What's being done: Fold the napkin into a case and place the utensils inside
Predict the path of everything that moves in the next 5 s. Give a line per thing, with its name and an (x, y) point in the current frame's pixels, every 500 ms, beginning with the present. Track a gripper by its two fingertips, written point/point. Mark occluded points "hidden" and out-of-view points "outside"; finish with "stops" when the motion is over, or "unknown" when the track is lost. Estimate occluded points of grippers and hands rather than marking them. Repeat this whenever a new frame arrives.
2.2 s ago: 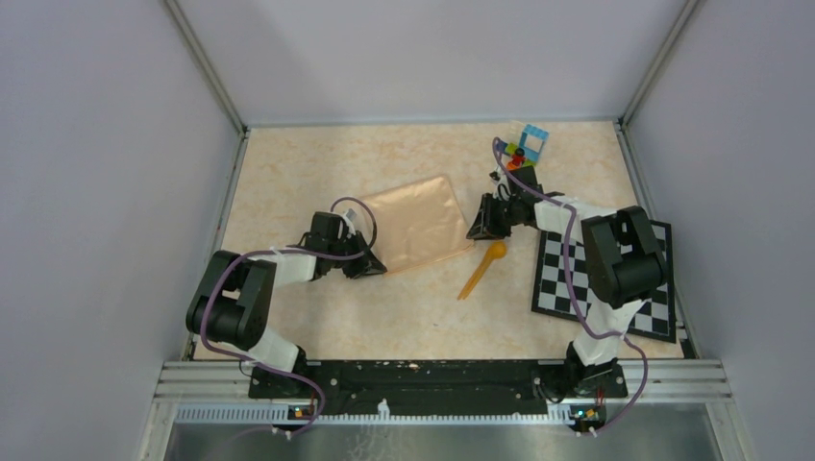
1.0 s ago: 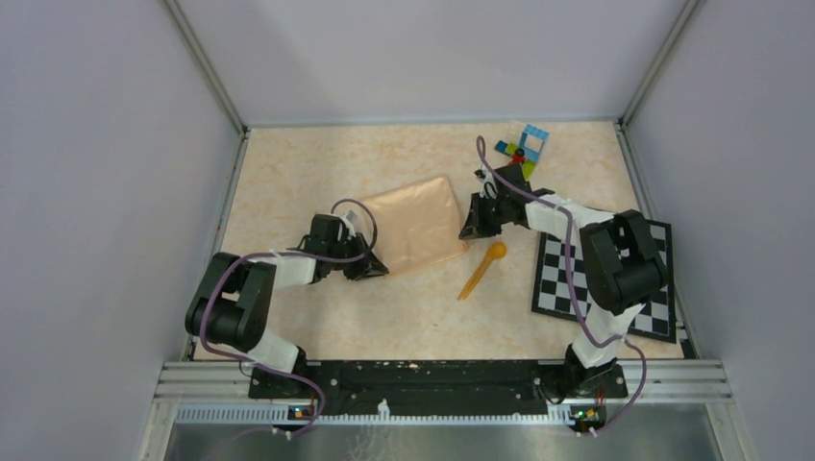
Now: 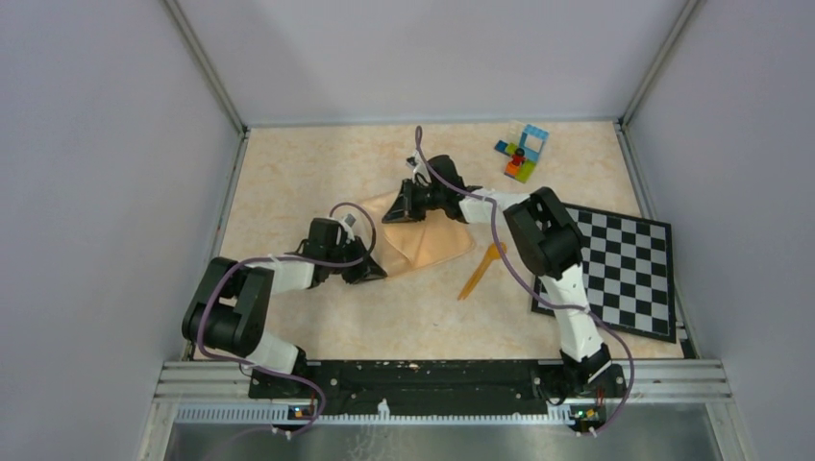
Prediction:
robot's left gripper: (384, 275)/(385, 275) (385, 275)/(386, 275) (386, 275)/(386, 275) (382, 278)/(388, 274) (370, 286)/(377, 282) (400, 256)/(400, 256) (400, 267)/(400, 267) (400, 270)/(400, 270) (397, 273)/(397, 273) (384, 238)/(395, 232) (361, 228)/(375, 220)
robot's right gripper: (384, 220)/(384, 220) (371, 205)/(371, 205) (366, 203)/(366, 203) (362, 200)/(365, 201) (383, 189)/(395, 189) (420, 197)/(420, 197) (416, 200)/(416, 200) (417, 190)/(418, 190) (414, 169)/(417, 170) (422, 176)/(426, 177) (423, 274)/(428, 273)

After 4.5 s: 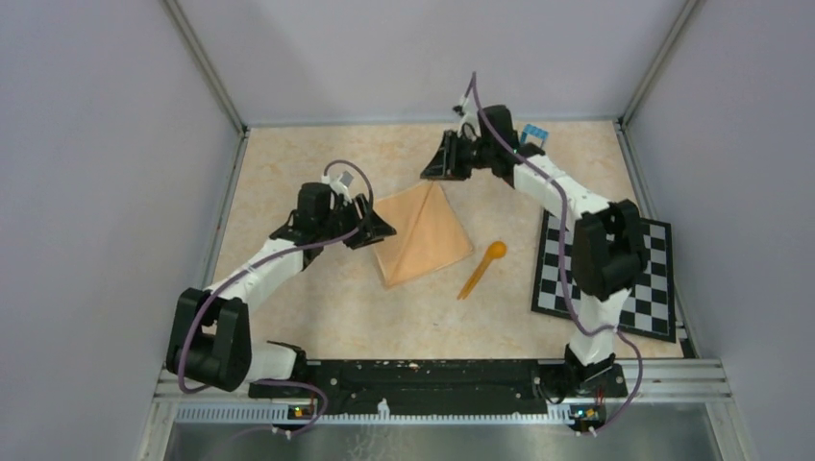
robot's left gripper: (383, 237)/(394, 231) (361, 228)/(374, 220) (353, 223)/(364, 215) (356, 221)/(360, 219) (359, 220)/(359, 219) (359, 219)/(360, 219) (358, 220)/(365, 216) (339, 248)/(358, 226) (359, 254)/(368, 236) (363, 235)/(364, 232) (364, 233)/(364, 233)
robot's right gripper: (421, 179)/(425, 180) (423, 274)/(428, 273) (424, 272)/(429, 270) (401, 278)/(416, 267) (378, 276)/(386, 265) (375, 280)/(385, 267) (383, 271)/(385, 269) (383, 270)/(383, 269) (384, 262)/(385, 262) (386, 266)/(386, 266) (381, 272)/(383, 271)

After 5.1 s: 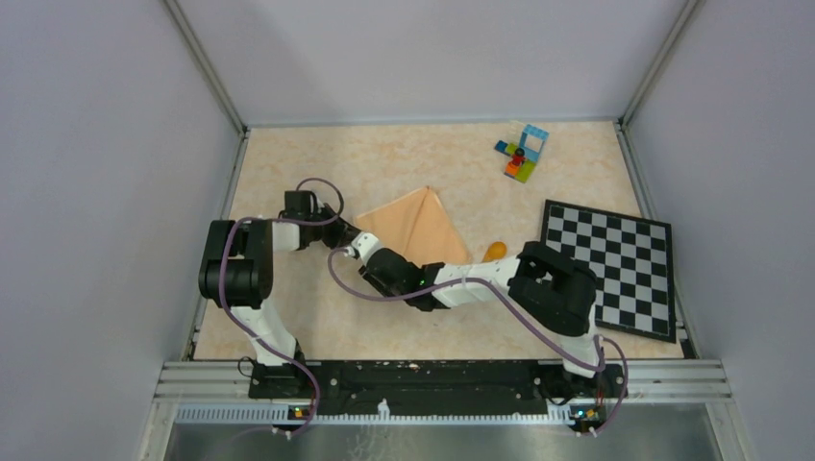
peach cloth napkin: (411, 238) (411, 239) (410, 241) (410, 241) (348, 269) (285, 279) (324, 268) (341, 265) stops
robot's left gripper: (364, 233)/(364, 233) (364, 236)/(364, 236) (363, 238)/(363, 238) (362, 239)/(362, 239) (310, 228)/(310, 228) (306, 219)/(306, 219) (378, 227)/(382, 227) (379, 237)/(396, 236) (379, 295)/(392, 296) (382, 300)/(385, 300) (388, 301)/(388, 301)
robot's right gripper: (378, 279)/(386, 270) (360, 275)/(377, 257) (374, 271)/(382, 263) (383, 276)/(384, 275) (322, 281)/(322, 281) (308, 275)/(308, 275) (377, 280)/(378, 281) (419, 262)/(424, 263) (391, 297)/(396, 298) (391, 304)/(393, 305) (390, 306)/(390, 306)

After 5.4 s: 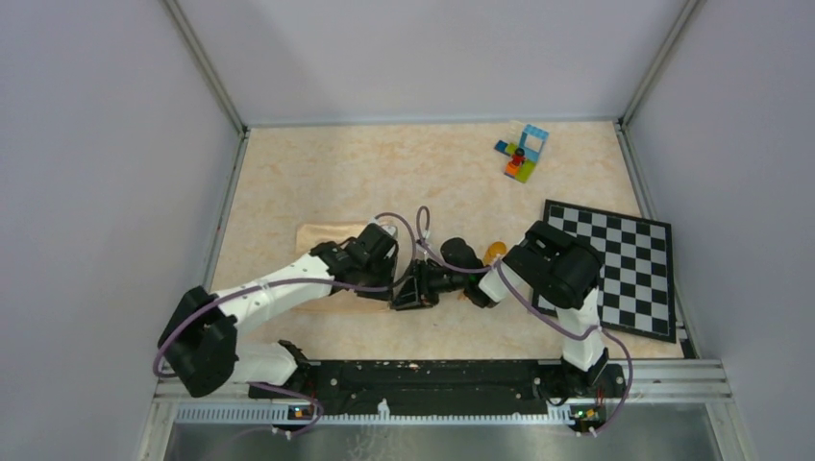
peach cloth napkin: (341, 266) (359, 265) (380, 263) (384, 263) stops
robot's left gripper: (381, 295)/(391, 297) (352, 267)/(372, 267) (339, 247)/(348, 242) (342, 245)/(342, 245) (328, 244)/(328, 244) (327, 232)/(328, 231) (329, 242)/(330, 240) (300, 217)/(322, 207) (257, 238)/(284, 215) stops
robot's right gripper: (390, 305)/(395, 307) (385, 302)/(386, 302) (434, 274)/(442, 274) (394, 216)/(395, 216) (387, 222)/(388, 222) (389, 221)/(391, 221) (424, 269)/(425, 269) (402, 272)/(422, 255) (373, 318)/(386, 302) (372, 321)/(384, 307) (377, 319)/(383, 312)

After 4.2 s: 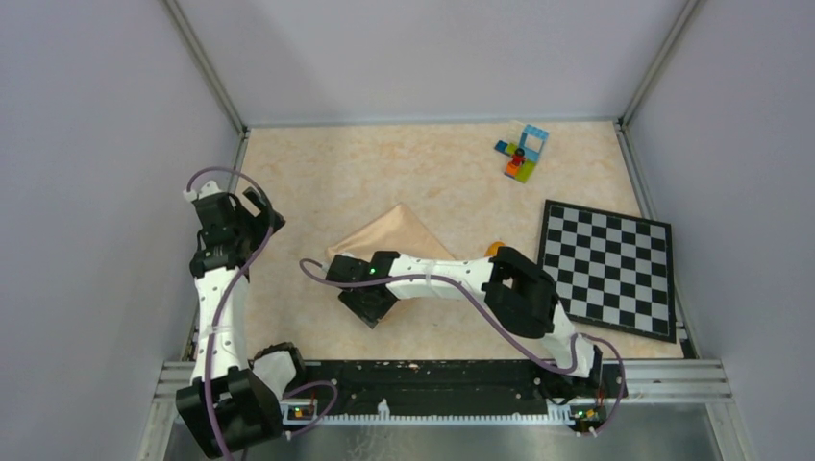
peach cloth napkin: (388, 262) (388, 262) (388, 262) (388, 262) (388, 260) (388, 257) (386, 257) (387, 270) (401, 279) (393, 279) (381, 278)
robot's left gripper: (252, 240)/(278, 216) (252, 238)/(279, 215) (256, 242)/(283, 220) (286, 256)/(309, 234) (325, 274)/(335, 250) (335, 269)/(339, 253) (330, 253)/(330, 252) (325, 254)/(325, 254) (347, 249)/(347, 249) (342, 249)/(342, 249) (319, 271)/(319, 271)
robot's right gripper: (374, 320)/(386, 306) (374, 323)/(386, 309) (379, 313)/(380, 312) (379, 310)/(380, 309) (381, 296)/(381, 296) (382, 290)/(383, 289) (378, 294)/(378, 293) (371, 318)/(371, 318) (393, 320)/(394, 320) (393, 318)/(393, 318) (382, 321)/(383, 320)

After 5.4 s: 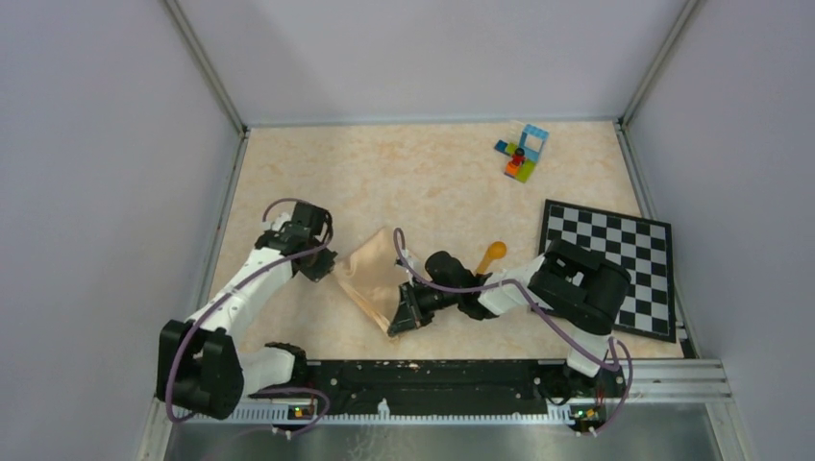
peach cloth napkin: (386, 280) (391, 283) (394, 285) (394, 285) (396, 283) (400, 278) stops
robot's left gripper: (328, 269)/(328, 269) (349, 255)/(349, 255) (362, 254)/(362, 254) (366, 251)/(366, 251) (369, 250)/(369, 250) (363, 238)/(389, 224) (363, 245)/(363, 245) (371, 243)/(371, 243) (370, 246)/(370, 246) stops
robot's right gripper: (389, 332)/(389, 332) (400, 324)/(401, 324) (409, 322)/(411, 321) (404, 304)/(418, 295) (409, 304)/(412, 302) (413, 300)/(413, 300) (414, 298)/(414, 298) (414, 299)/(414, 298) (390, 272)/(398, 268) (356, 277)/(357, 276) (367, 292)/(368, 291)

